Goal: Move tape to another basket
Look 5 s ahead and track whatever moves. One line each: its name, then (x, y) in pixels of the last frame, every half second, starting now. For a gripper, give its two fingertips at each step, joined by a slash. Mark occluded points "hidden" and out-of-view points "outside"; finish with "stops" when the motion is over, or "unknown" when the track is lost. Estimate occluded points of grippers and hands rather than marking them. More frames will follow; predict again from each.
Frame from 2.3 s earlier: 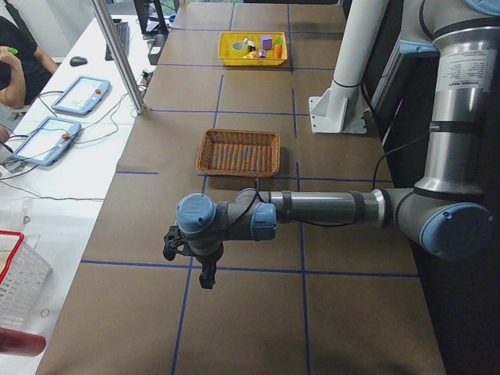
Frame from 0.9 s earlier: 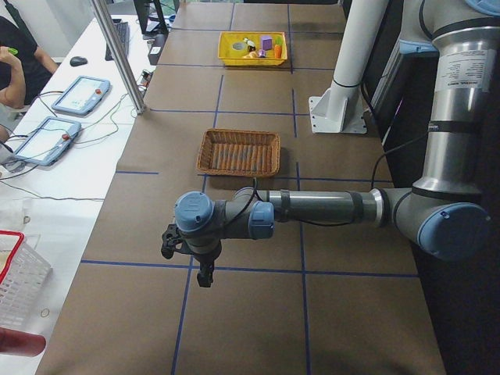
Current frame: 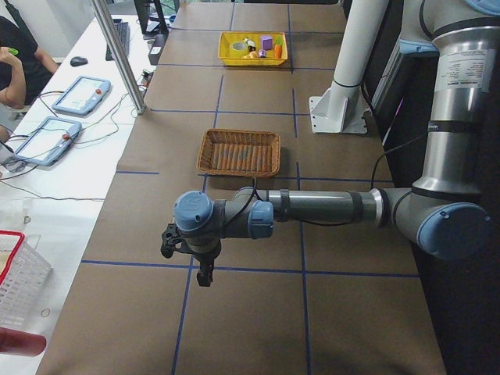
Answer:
left gripper: (204, 286)/(205, 280) (203, 286)/(205, 280) (203, 286)/(205, 280) (203, 286)/(205, 280) (203, 286)/(205, 279) (203, 285)/(205, 279) (203, 284)/(204, 278) (201, 267)/(202, 261) (199, 244)/(200, 238) (196, 221)/(198, 216) (207, 174)/(209, 169)
right gripper: outside (234, 25)/(234, 22) (234, 33)/(234, 30) (236, 43)/(236, 39) (236, 47)/(236, 44) (236, 46)/(236, 44) (233, 42)/(233, 40) (232, 40)/(232, 38) (233, 39)/(233, 36) (234, 37)/(234, 35) (240, 37)/(240, 34)

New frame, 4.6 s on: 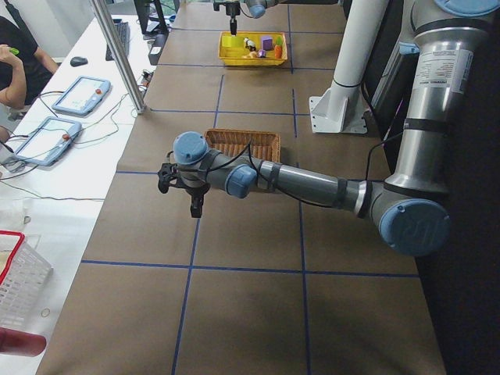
yellow tape roll: (234, 41) (240, 41) (247, 41) (254, 40) (267, 39) (273, 40) (276, 41) (279, 42) stops
left gripper: (196, 218)/(198, 213) (209, 167)/(211, 162) (222, 116)/(224, 112) (236, 70)/(238, 67) (253, 57)/(255, 54) (263, 53)/(265, 49) (269, 51)/(272, 47) (275, 50)/(277, 46) stops
right gripper: (234, 37)/(234, 34) (241, 37)/(241, 34) (248, 37)/(248, 34) (256, 37)/(256, 34) (268, 36)/(268, 33) (273, 37)/(274, 33) (277, 37)/(278, 34) (280, 38)/(281, 35) stops

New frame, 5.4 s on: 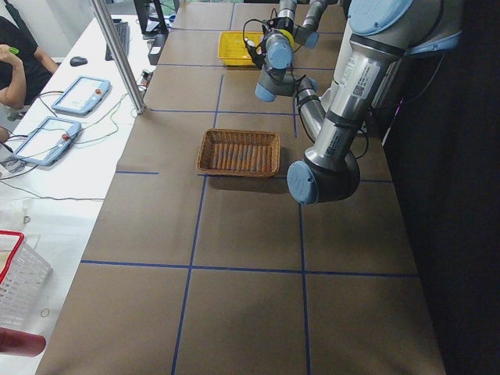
yellow tape roll: (282, 43) (274, 52) (267, 61) (259, 78) (250, 105) (242, 129) (240, 140) (238, 150) (237, 155) stops
left gripper: (279, 49)/(280, 47) (271, 56)/(273, 53) (263, 63)/(265, 60) (255, 77)/(257, 74) (248, 102)/(249, 99) (241, 125)/(242, 122) (240, 136)/(240, 132) (239, 147)/(239, 142) (228, 171)/(229, 165) (211, 204)/(212, 198) (193, 237)/(195, 230)
right gripper: (283, 40)/(284, 35) (278, 41)/(279, 36) (274, 42)/(274, 38) (265, 44)/(265, 39) (250, 46)/(250, 42) (236, 45)/(237, 42) (232, 30)/(233, 26) (228, 14)/(228, 11) outside outside outside

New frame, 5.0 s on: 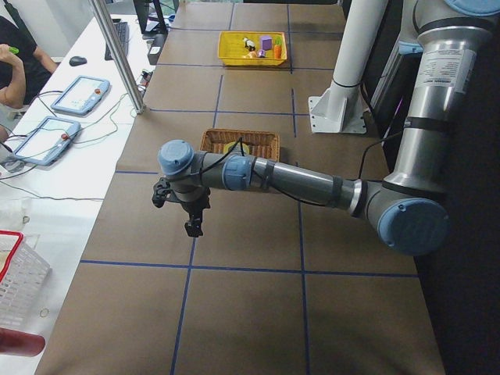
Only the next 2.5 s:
left gripper: (193, 237)/(195, 230) (201, 255)/(203, 248) (209, 273)/(211, 266) (214, 284)/(216, 277) stops

